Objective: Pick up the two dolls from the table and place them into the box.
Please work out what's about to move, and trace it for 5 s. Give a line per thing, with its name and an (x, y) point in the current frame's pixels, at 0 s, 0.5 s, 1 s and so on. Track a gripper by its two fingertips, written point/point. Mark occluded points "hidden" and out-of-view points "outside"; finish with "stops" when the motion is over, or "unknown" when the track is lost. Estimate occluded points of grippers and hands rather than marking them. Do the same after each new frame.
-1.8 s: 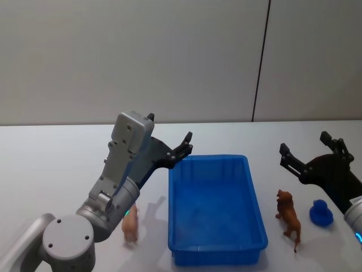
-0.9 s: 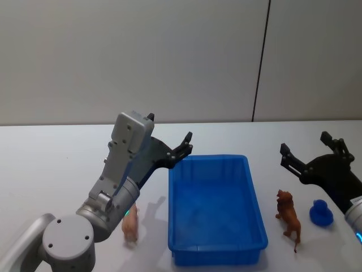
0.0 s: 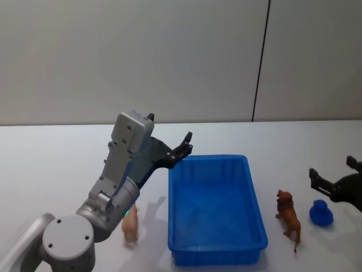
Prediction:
blue toy duck: (321, 214) (321, 214) (321, 214) (321, 214) (321, 212) (320, 198) (309, 173) (280, 155) (246, 159) (231, 185) (229, 191)
right gripper: (312, 169)/(349, 158) (311, 190)/(345, 177) (309, 204)/(341, 193) (308, 212)/(336, 204) (310, 214)/(330, 207) (311, 202)/(328, 196) (304, 178)/(318, 170) (278, 162)/(290, 155) (244, 165)/(255, 158) (222, 177)/(240, 162) (231, 181)/(253, 164)

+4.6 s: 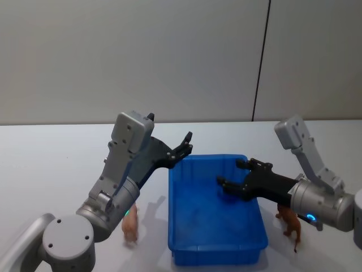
brown toy lion: (288, 216) (288, 216) (288, 216) (288, 216) (288, 216) (288, 216) (288, 216) (287, 207) (286, 192) (273, 173) (249, 159)
right gripper: (218, 179)/(238, 162) (234, 181)/(257, 165) (250, 184)/(276, 167) (265, 186)/(295, 170) (270, 201)/(300, 186) (274, 216)/(304, 202) (278, 221)/(302, 210) (279, 211)/(298, 203) (279, 197)/(295, 188) (268, 177)/(281, 168) (244, 164)/(256, 153)

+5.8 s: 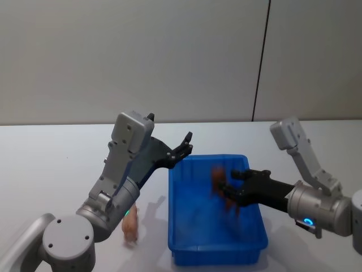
brown toy lion: (225, 189) (211, 204) stops
left gripper: (152, 114)/(190, 133) (152, 114)/(190, 133) (152, 114)/(190, 133) (148, 118)/(187, 137) (142, 125)/(181, 143) (134, 135)/(172, 152) (121, 158)/(159, 170) (114, 180)/(151, 189) (114, 196)/(150, 204) (115, 205)/(147, 212) (117, 213)/(143, 218)
right gripper: (220, 185)/(232, 173) (212, 186)/(239, 168) (236, 171)/(264, 155) (259, 161)/(289, 147) (275, 156)/(306, 145) (287, 153)/(320, 143) stops

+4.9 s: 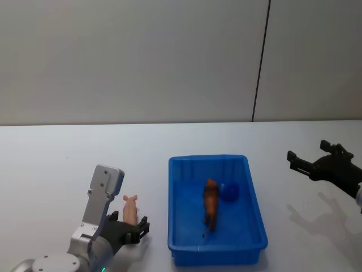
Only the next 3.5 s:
brown toy lion: (210, 204) (210, 204) (210, 204) (210, 204) (212, 205) (220, 210) (229, 214) (235, 218)
pink toy pig: (130, 219) (128, 216) (128, 206) (136, 179) (154, 165) (171, 190) (189, 215) (203, 235)
left gripper: (116, 212)/(145, 218) (119, 215)/(138, 218) (121, 206)/(138, 209) (129, 179)/(146, 184) (146, 160)/(164, 167) (161, 162)/(183, 173) (176, 164)/(202, 180) (188, 165)/(217, 185)

